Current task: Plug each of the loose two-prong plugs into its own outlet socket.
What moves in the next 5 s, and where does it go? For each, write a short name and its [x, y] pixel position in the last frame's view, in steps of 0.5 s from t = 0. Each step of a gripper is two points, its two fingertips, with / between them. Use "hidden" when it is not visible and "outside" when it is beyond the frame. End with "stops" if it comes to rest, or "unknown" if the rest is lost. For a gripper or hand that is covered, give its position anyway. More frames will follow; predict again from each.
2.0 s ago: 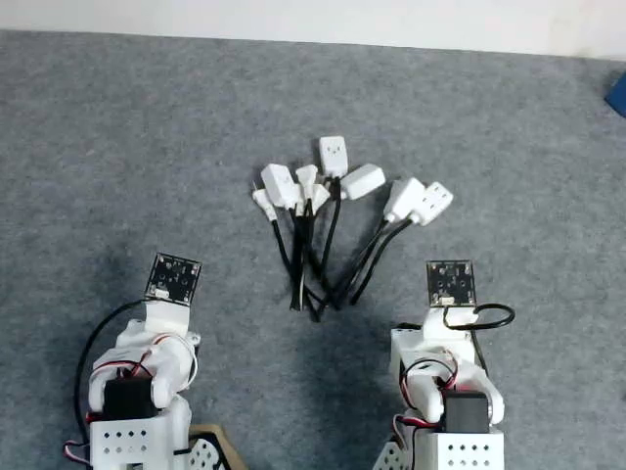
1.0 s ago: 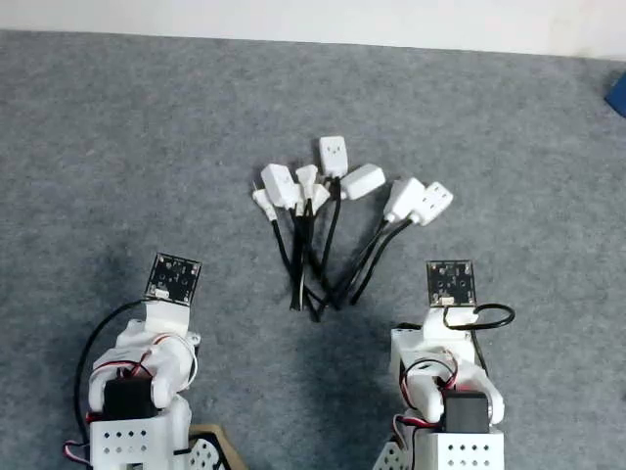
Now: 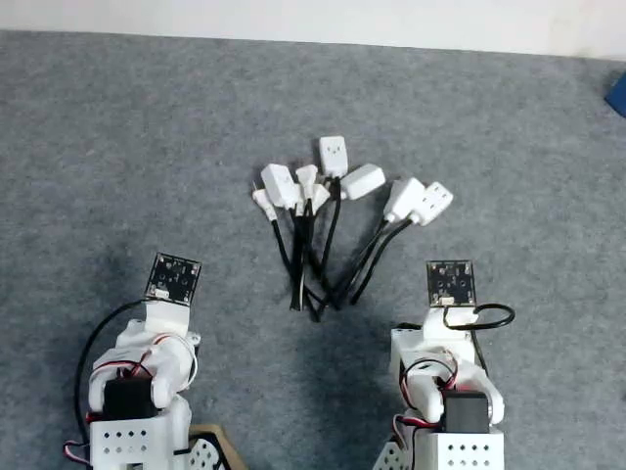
left gripper: [159, 325]/[171, 328] [159, 325]/[171, 328] [159, 325]/[171, 328] [159, 325]/[171, 328] [159, 325]/[171, 328] [159, 325]/[171, 328] [164, 326]/[176, 329] [181, 328]/[193, 333] [169, 326]/[181, 330] [130, 323]/[142, 325] [143, 271]/[157, 274]
right gripper: [436, 331]/[448, 331] [436, 331]/[448, 331] [436, 331]/[448, 331] [436, 331]/[448, 331] [436, 331]/[448, 331] [436, 331]/[448, 331] [436, 331]/[448, 331] [440, 331]/[452, 331] [459, 330]/[470, 331] [468, 332]/[479, 330] [451, 284]/[463, 283]

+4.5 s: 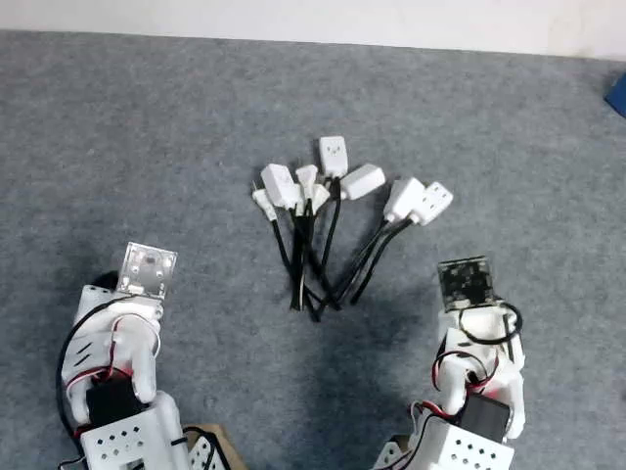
white outlet socket with black cord: [291, 211] [291, 211] [291, 211] [291, 211] [291, 211] [291, 210] [288, 203] [285, 199] [284, 199] [231, 169] [172, 179]
white two-prong plug with black cord: [280, 238] [280, 238] [280, 238] [280, 238] [280, 238] [280, 238] [280, 238] [279, 238] [280, 238] [261, 236] [252, 235]
white two-prong plug with black cord: [306, 225] [306, 225] [306, 225] [306, 225] [306, 225] [307, 224] [308, 223] [308, 223] [309, 223] [276, 217] [258, 215]
left gripper: [130, 323]/[142, 325] [143, 271]/[157, 274] [156, 220]/[172, 222] [175, 178]/[194, 181] [217, 176]/[243, 183] [258, 177]/[291, 189] [263, 176]/[293, 182] [256, 171]/[286, 175] [258, 173]/[285, 174] [212, 147]/[237, 148] [167, 156]/[188, 168]
right gripper: [468, 332]/[479, 330] [451, 284]/[463, 283] [435, 237]/[446, 236] [424, 199]/[436, 199] [435, 201]/[447, 202] [429, 217]/[441, 217] [409, 222]/[421, 221] stops

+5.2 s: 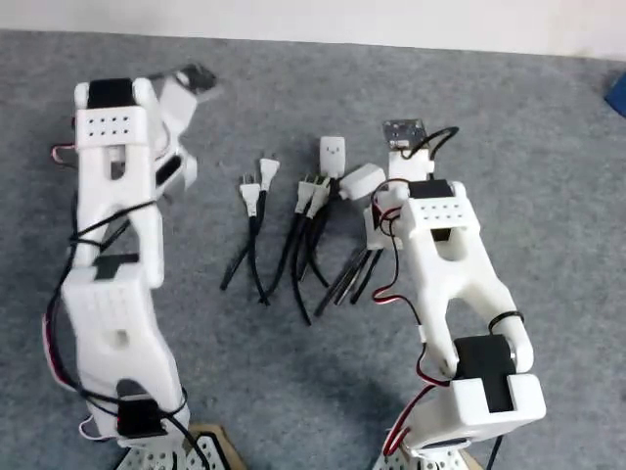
white outlet socket with black cord: [151, 196] [135, 311] [150, 300] [165, 288] [171, 283] [171, 283] [171, 283] [177, 287] [181, 290] [183, 292] [181, 279]
left gripper: [153, 171]/[171, 190] [134, 295]/[142, 316] [147, 274]/[157, 296] [159, 252]/[172, 276] [166, 248]/[180, 271] [162, 221]/[181, 241] [150, 259]/[166, 281] [159, 269]/[173, 289] [176, 276]/[190, 295] [198, 283]/[213, 300] [193, 267]/[207, 285]
right gripper: [405, 222]/[417, 221] [405, 222]/[417, 221] [405, 224]/[416, 223] [404, 226]/[416, 225] [424, 225]/[435, 225] [469, 233]/[481, 235] [468, 237]/[480, 239] [466, 242]/[478, 244] stops

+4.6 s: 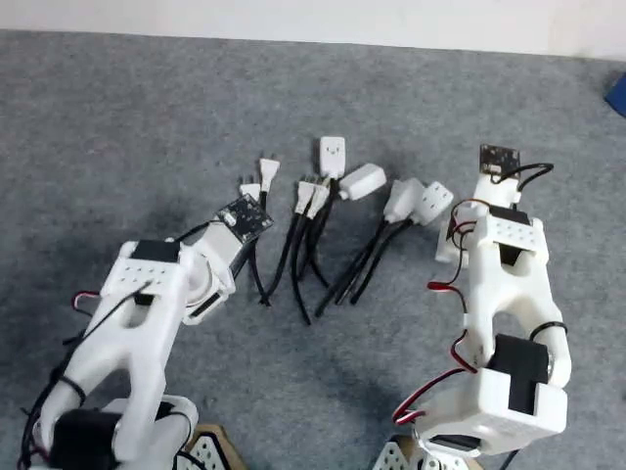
white outlet socket with black cord: [184, 293] [180, 276] [176, 259] [188, 290] [200, 320] [210, 342] [212, 335] stops
left gripper: [202, 284]/[217, 301] [190, 262]/[204, 281] [178, 241]/[192, 260] [192, 272]/[200, 293] [207, 304]/[208, 325] [218, 324]/[215, 346] [219, 297]/[217, 322] [207, 234]/[217, 256] [209, 191]/[235, 198] [219, 184]/[245, 190] [232, 190]/[256, 196]

